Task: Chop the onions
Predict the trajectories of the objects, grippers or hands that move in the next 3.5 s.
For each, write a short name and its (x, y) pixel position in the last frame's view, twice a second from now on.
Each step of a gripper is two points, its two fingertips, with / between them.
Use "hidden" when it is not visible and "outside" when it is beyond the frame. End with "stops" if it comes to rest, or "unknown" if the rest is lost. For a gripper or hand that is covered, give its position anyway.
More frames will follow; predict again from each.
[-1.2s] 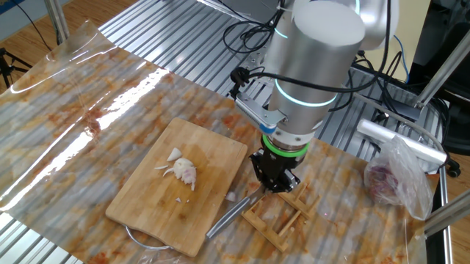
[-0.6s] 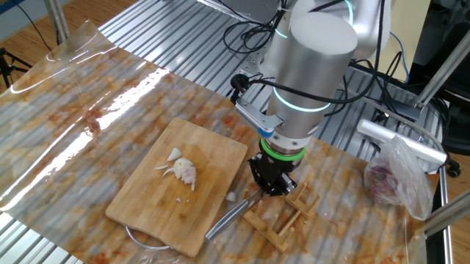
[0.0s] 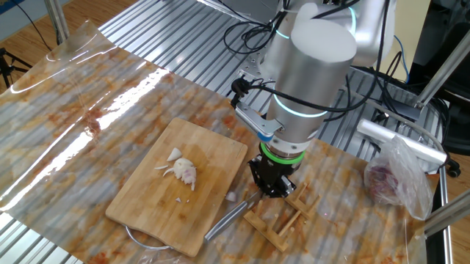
gripper: (264, 197)/(264, 197) (268, 200)/(263, 195) (275, 193)/(269, 187) (274, 180)/(268, 174) (259, 163)/(252, 158) (229, 158)/(222, 154) (207, 157)/(207, 157) (205, 157)/(205, 157)

